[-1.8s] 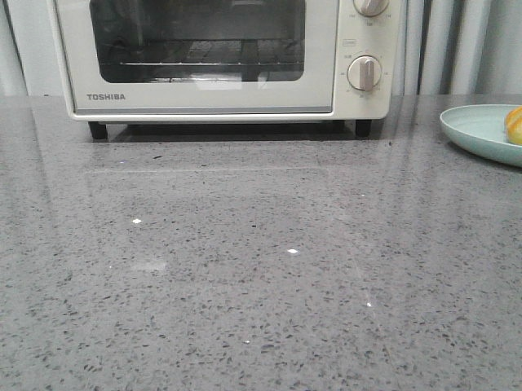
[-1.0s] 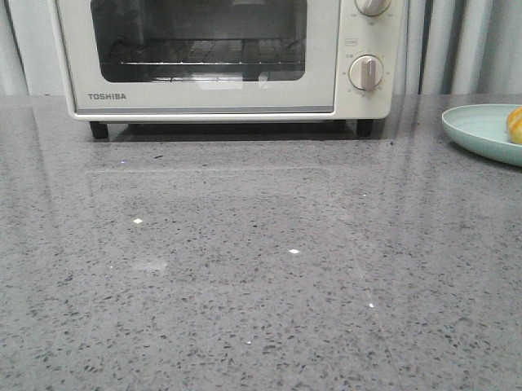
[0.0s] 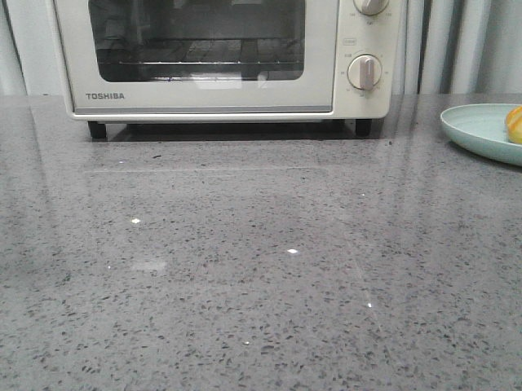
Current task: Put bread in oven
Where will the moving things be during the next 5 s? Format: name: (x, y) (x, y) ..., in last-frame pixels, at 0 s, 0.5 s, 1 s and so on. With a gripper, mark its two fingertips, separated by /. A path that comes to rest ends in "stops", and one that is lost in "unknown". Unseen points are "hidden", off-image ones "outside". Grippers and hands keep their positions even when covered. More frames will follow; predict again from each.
toaster oven door with glass window: (197, 52) (197, 52) (197, 52) (197, 52) (197, 52) (196, 53) (193, 55) (191, 98) (190, 140) stops
left gripper: outside outside outside outside outside outside (157, 34)/(147, 24) (147, 99)/(139, 90) (139, 166)/(131, 156) (98, 11)/(86, 10) outside

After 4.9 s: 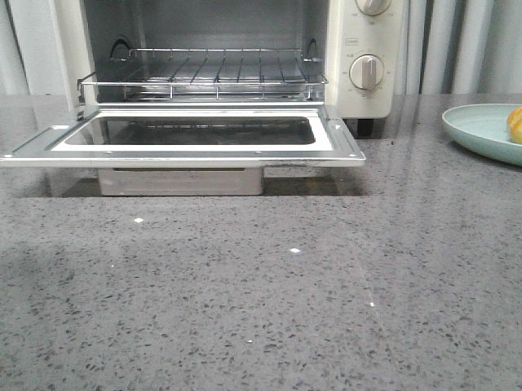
golden croissant: (516, 125) (516, 125) (516, 125) (516, 125) (517, 125) (518, 115) hidden hidden hidden hidden (232, 2)

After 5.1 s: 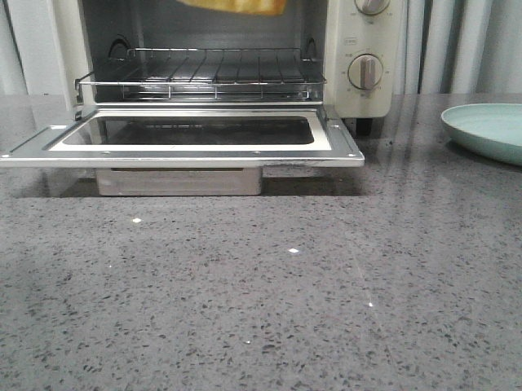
golden croissant: (232, 2) (215, 35) (205, 55) stops
right gripper: outside outside (194, 28)/(242, 27) (190, 13)/(248, 15) outside outside outside outside outside outside outside

